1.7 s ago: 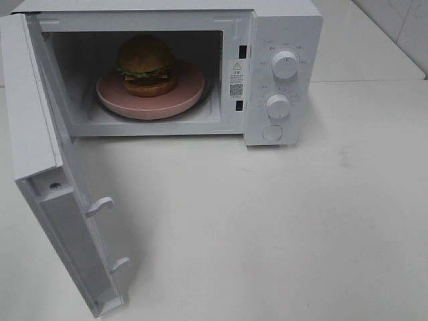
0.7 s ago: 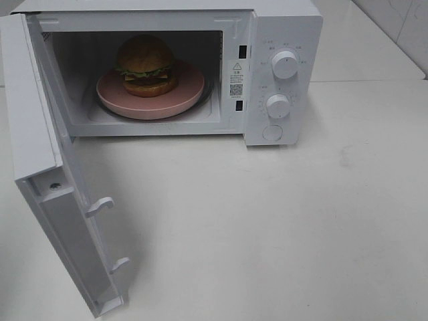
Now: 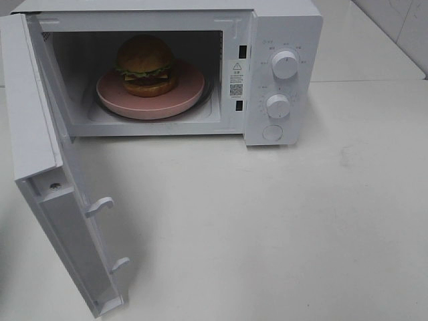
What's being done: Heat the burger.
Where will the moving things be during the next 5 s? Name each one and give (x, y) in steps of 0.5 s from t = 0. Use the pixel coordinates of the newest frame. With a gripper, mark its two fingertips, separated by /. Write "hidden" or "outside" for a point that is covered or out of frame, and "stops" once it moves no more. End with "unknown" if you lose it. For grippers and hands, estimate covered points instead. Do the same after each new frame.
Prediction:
white microwave door: (57, 159) (57, 159) (85, 143) (125, 114) (138, 90) (137, 84) stops
left gripper: outside (3, 126)/(10, 170) (39, 119)/(47, 160) (96, 102)/(107, 137) (139, 69)/(160, 95) (173, 56)/(197, 77) (193, 56)/(218, 78) (201, 56)/(226, 78) outside outside outside

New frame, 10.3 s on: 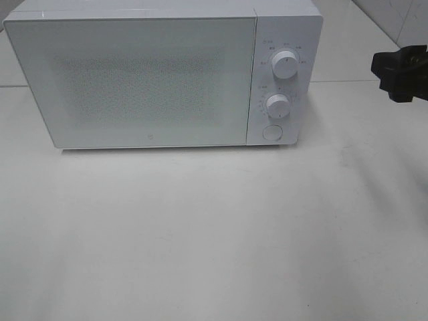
right gripper: (375, 63)/(403, 55) (341, 83)/(374, 79) (306, 102)/(345, 103) (283, 111)/(323, 115) (273, 106)/(311, 109) (261, 105)/(299, 106) (255, 104)/(294, 105) (257, 103)/(292, 106) (263, 101)/(290, 109) (270, 98)/(286, 113) (275, 95)/(279, 116)

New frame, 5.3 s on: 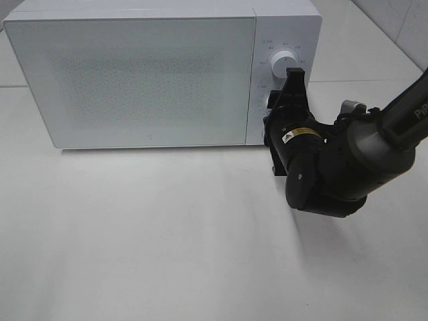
right gripper: (277, 95)/(276, 117) (277, 95)/(276, 118) (269, 107)/(271, 120) (255, 127)/(262, 123) (242, 147)/(253, 126) (239, 207)/(250, 180) (259, 248)/(274, 215) (304, 231)/(338, 198) outside outside outside

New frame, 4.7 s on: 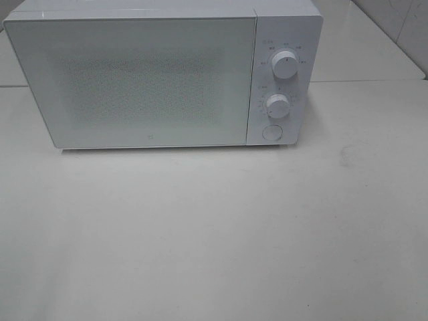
right gripper: outside outside outside outside outside outside (388, 80)/(415, 62) (368, 84)/(390, 73) (339, 92)/(355, 89) (308, 103)/(323, 100) (277, 114)/(291, 112)

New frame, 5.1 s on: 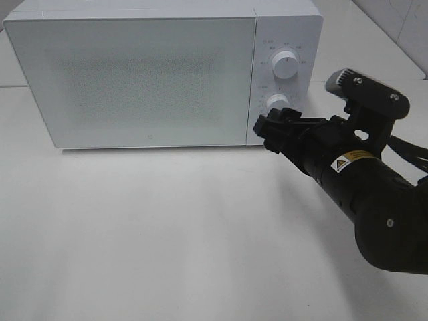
white microwave door: (137, 82) (137, 82) (137, 82) (137, 82) (137, 82) (137, 82) (137, 84) (138, 86) (132, 97) (101, 135) (72, 156)
right gripper: (273, 115)/(287, 114) (286, 124)/(288, 136) (295, 140)/(296, 147) (295, 149)/(295, 157) (284, 140)/(284, 147) (272, 131)/(272, 138) (270, 129)/(270, 135) stops

